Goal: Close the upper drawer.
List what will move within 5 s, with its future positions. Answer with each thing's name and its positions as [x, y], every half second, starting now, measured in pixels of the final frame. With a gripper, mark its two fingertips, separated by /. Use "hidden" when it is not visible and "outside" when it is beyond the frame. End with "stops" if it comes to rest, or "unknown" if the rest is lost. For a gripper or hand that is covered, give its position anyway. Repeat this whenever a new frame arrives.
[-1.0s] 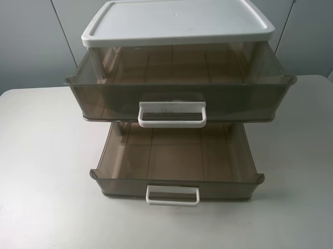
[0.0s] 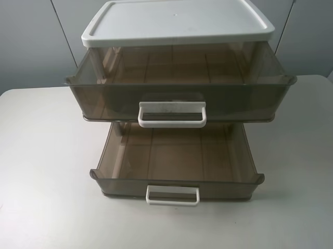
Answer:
translucent brown drawer with white handle: [179, 81] [179, 81] [179, 81] [179, 81] [179, 81] [179, 80] [179, 75] [178, 66] [177, 59] stops
black robot gripper: outside outside outside [180, 163]/[182, 156] [173, 181]/[175, 174] [161, 178]/[164, 171] [164, 164]/[167, 156] [154, 142]/[157, 136] [150, 124]/[153, 119] [148, 119]/[151, 114] [187, 113]/[190, 107]

